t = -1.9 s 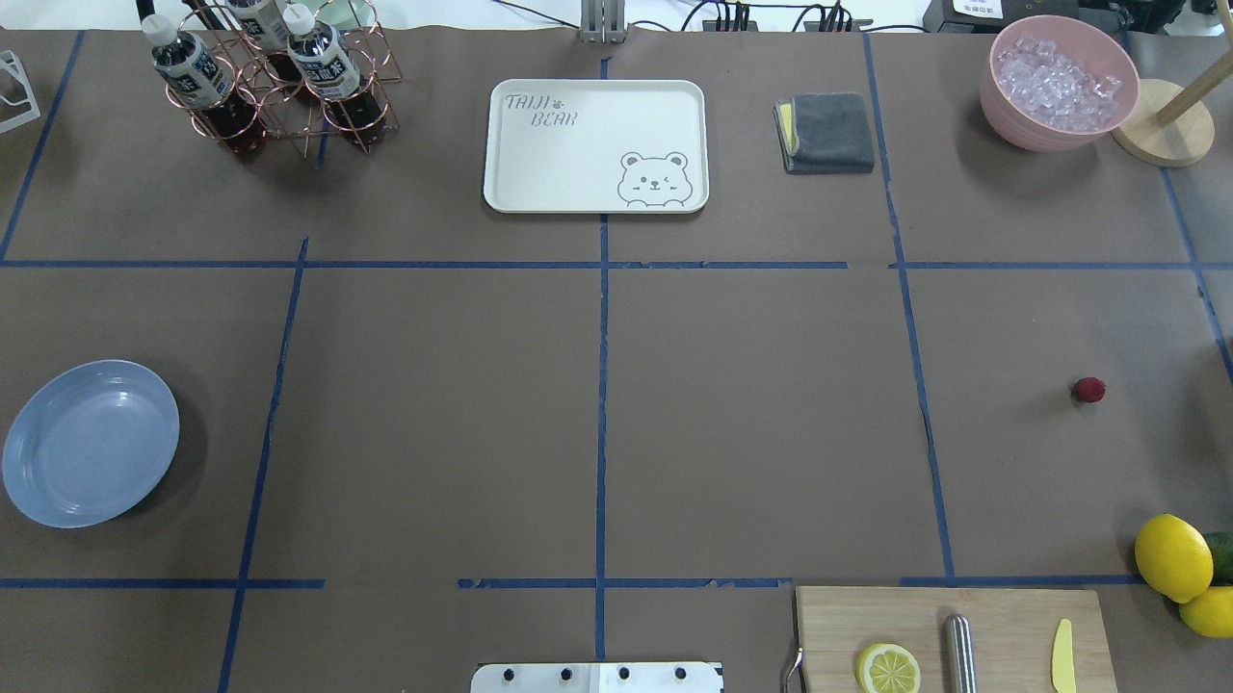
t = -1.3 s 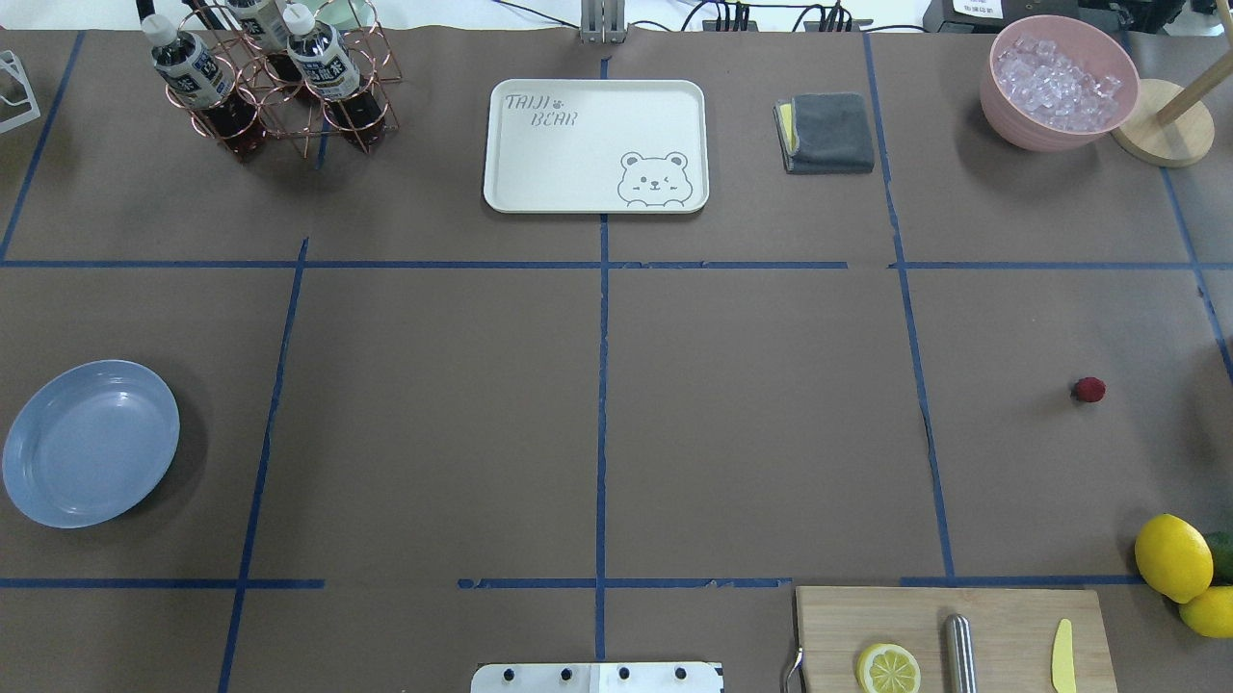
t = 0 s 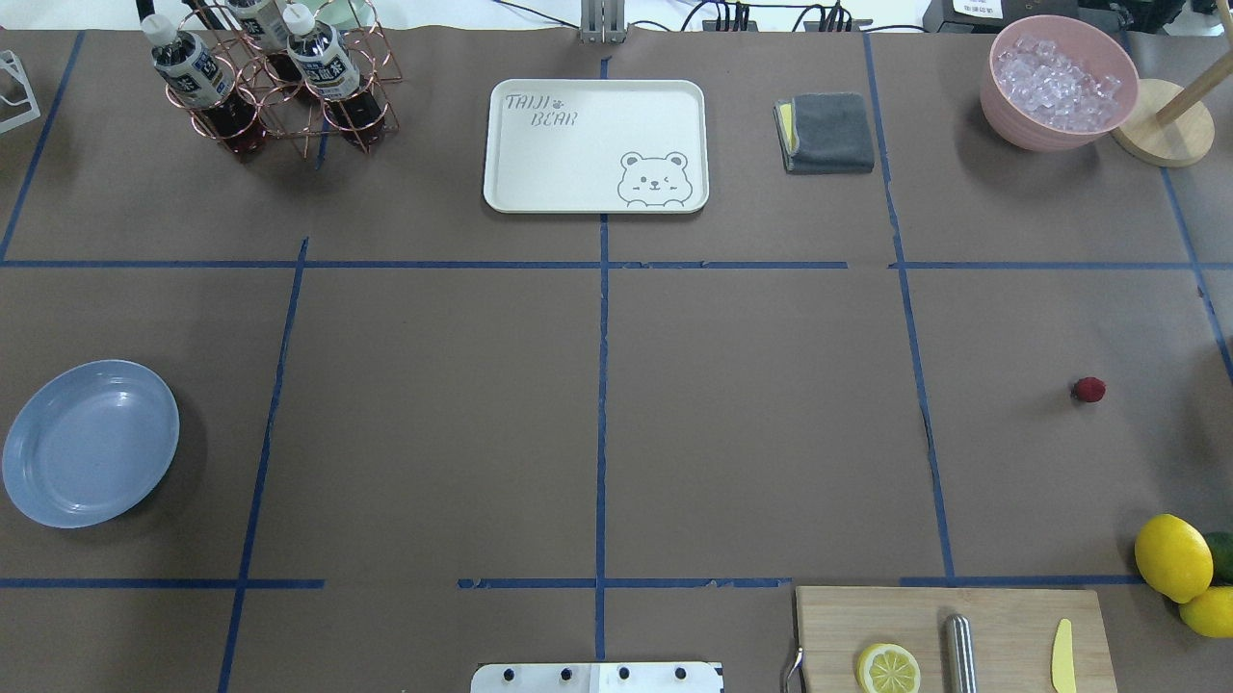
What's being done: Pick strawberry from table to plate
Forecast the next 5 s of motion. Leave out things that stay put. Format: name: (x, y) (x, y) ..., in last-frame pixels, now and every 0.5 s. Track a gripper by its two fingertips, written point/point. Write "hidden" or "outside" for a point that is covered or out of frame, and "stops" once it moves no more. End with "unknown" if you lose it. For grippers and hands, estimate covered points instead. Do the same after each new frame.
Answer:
blue plate: (91, 443) (91, 443) (91, 443) (91, 443) (91, 443) (105, 438) (208, 369) (460, 313) (565, 362) (617, 389) (614, 390)
robot's left gripper: outside outside outside/(24, 378) (28, 399)/(61, 412) (45, 416)/(68, 426) (65, 417)/(67, 418) (161, 345)/(163, 346) (389, 310)/(392, 310) (537, 371)/(540, 371) (548, 388)/(551, 388) (545, 387)/(548, 387)

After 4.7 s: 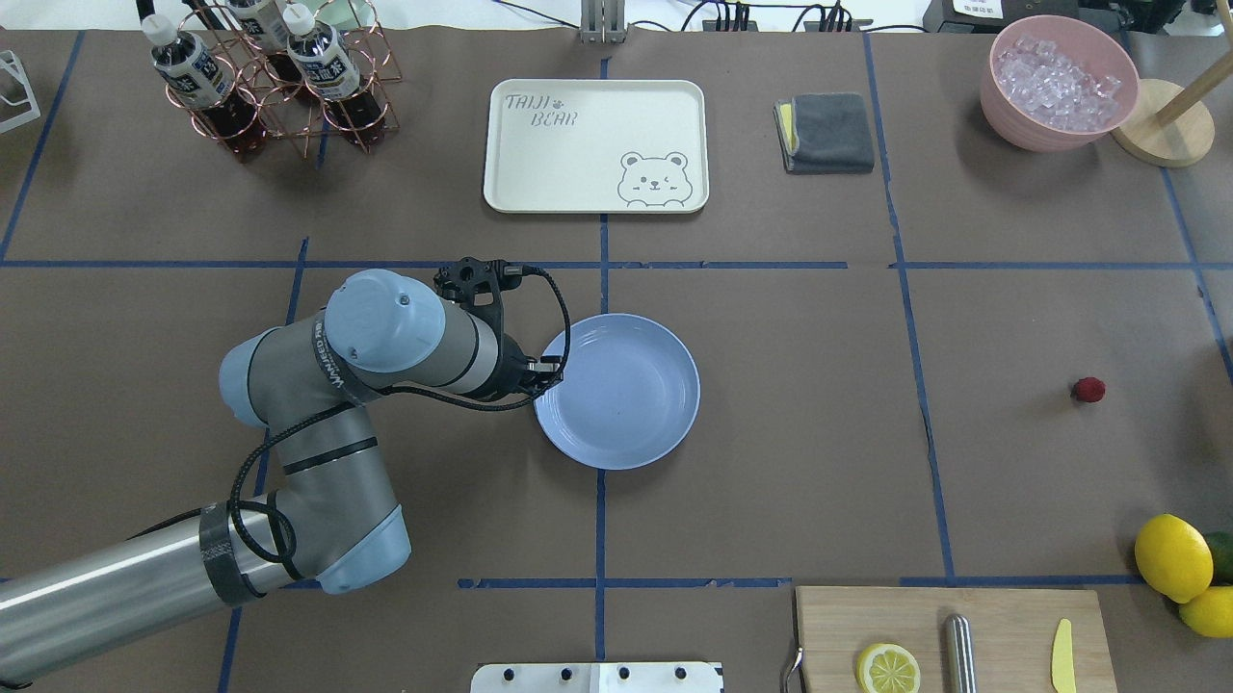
robot's left gripper: (547, 388)/(550, 388) (543, 386)/(547, 386) (523, 382)/(552, 381) (349, 269)/(413, 286) outside/(58, 202) outside outside outside stops
robot's right gripper: outside outside outside outside outside (1162, 226)/(1226, 205) (1071, 287)/(1140, 270) (1053, 364)/(1120, 348) (1067, 380)/(1128, 362) (1062, 383)/(1116, 367) (1058, 389)/(1110, 372)

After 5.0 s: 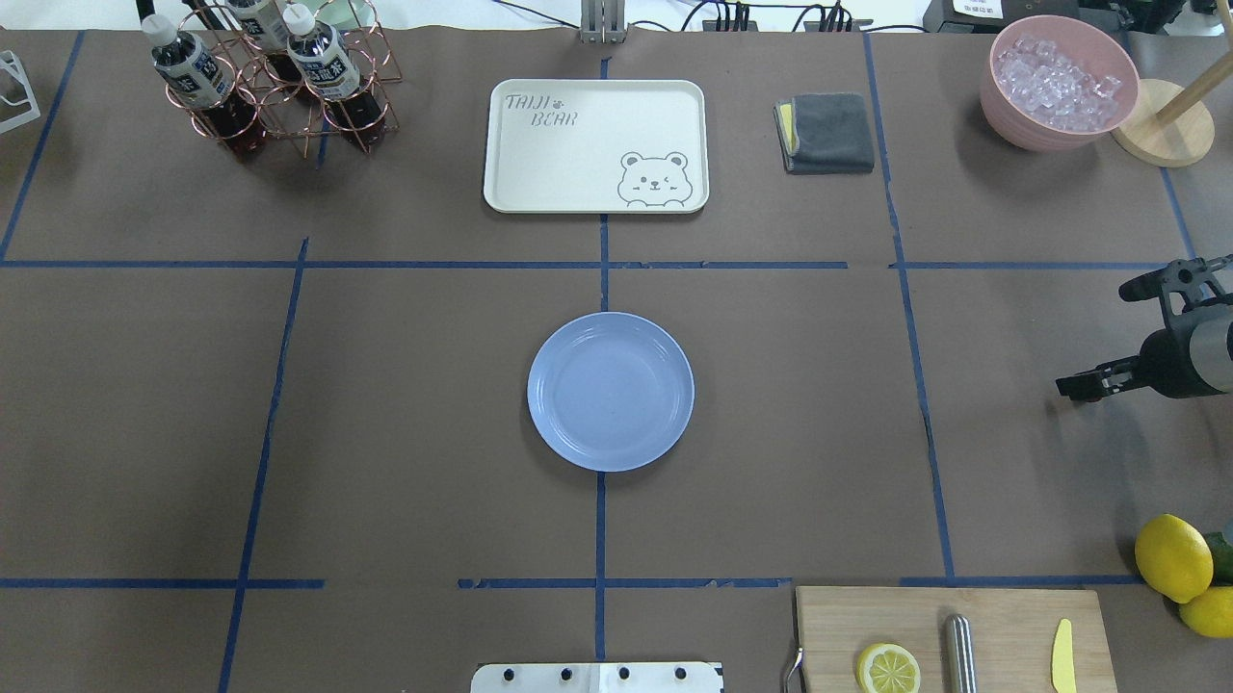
red strawberry: (1088, 389) (1088, 389) (1079, 386) (970, 346) (795, 336) (621, 363) (605, 402) stops
robot's right gripper: (1058, 389)/(1109, 372) (1065, 387)/(1096, 377) (1063, 382)/(1083, 376) (970, 332)/(992, 326) (753, 308)/(777, 307) (606, 351)/(630, 353) (592, 391)/(615, 393) (595, 393)/(618, 393) (598, 391)/(621, 392) (578, 362)/(640, 365) (714, 225)/(790, 223)

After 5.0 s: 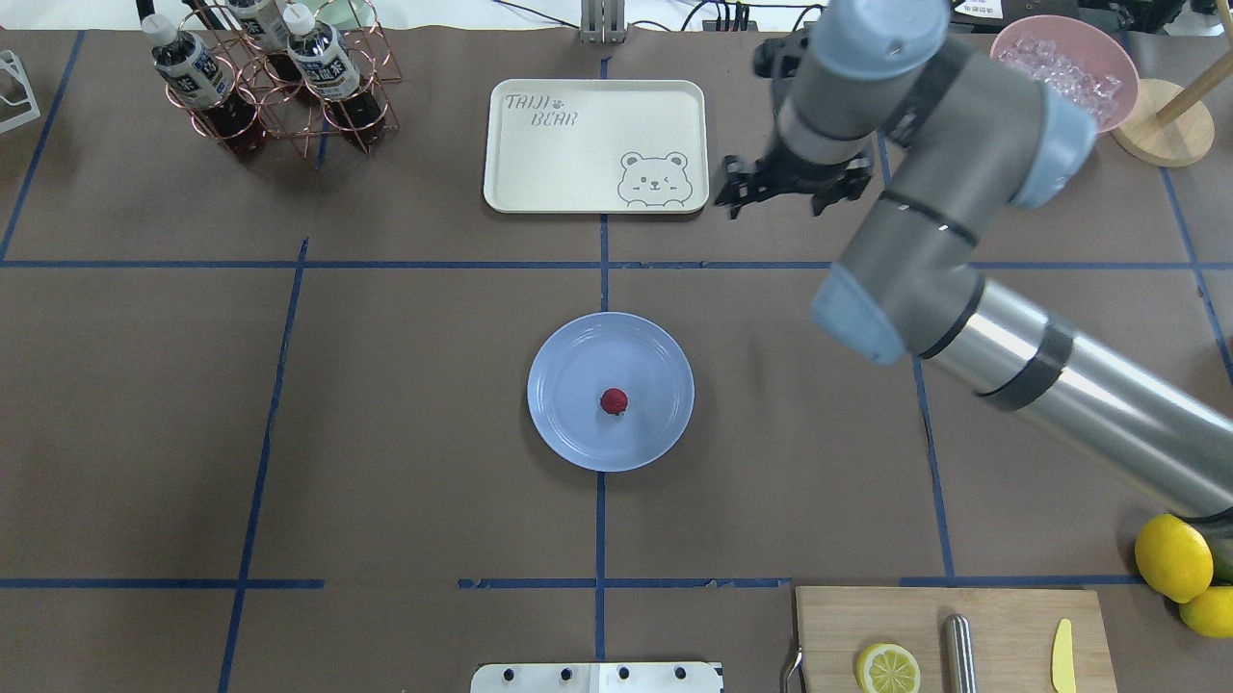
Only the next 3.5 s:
robot's right gripper: (733, 216)/(809, 213) (1025, 160)/(1098, 141) outside outside stops

